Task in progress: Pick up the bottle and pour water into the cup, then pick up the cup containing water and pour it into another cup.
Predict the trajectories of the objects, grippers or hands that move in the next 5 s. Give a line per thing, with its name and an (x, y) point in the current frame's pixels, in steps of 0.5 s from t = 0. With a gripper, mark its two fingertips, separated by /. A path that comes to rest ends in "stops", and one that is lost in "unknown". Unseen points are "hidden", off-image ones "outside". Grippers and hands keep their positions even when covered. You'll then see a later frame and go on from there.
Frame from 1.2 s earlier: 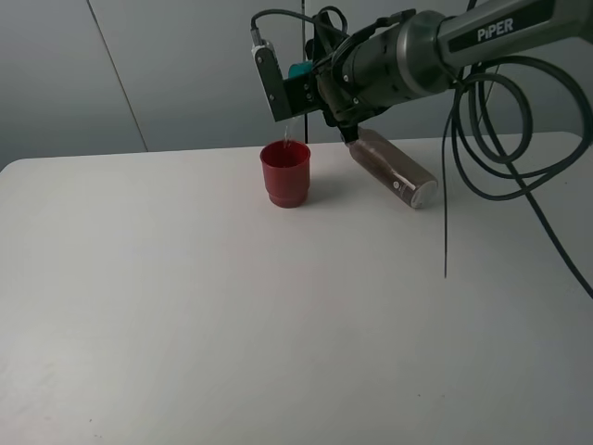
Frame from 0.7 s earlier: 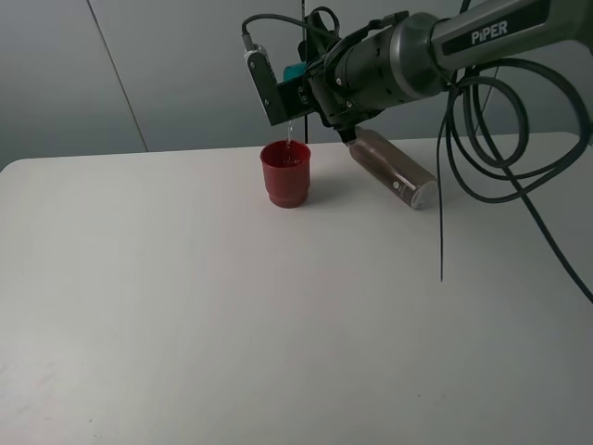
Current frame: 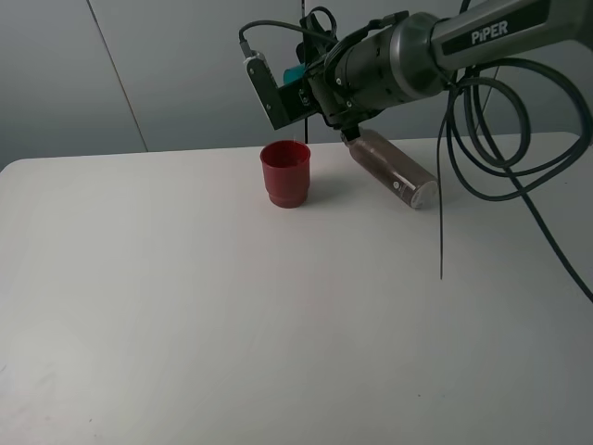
translucent teal cup: (305, 87) (303, 86) (303, 108) (313, 181) (316, 209) stops
black robot gripper: (301, 106)/(302, 71) (298, 104)/(300, 70) (286, 130)/(306, 96) (294, 206)/(317, 172) (291, 233)/(322, 197) (320, 226)/(369, 194) (402, 205)/(475, 187) (482, 184)/(576, 181) outside outside outside

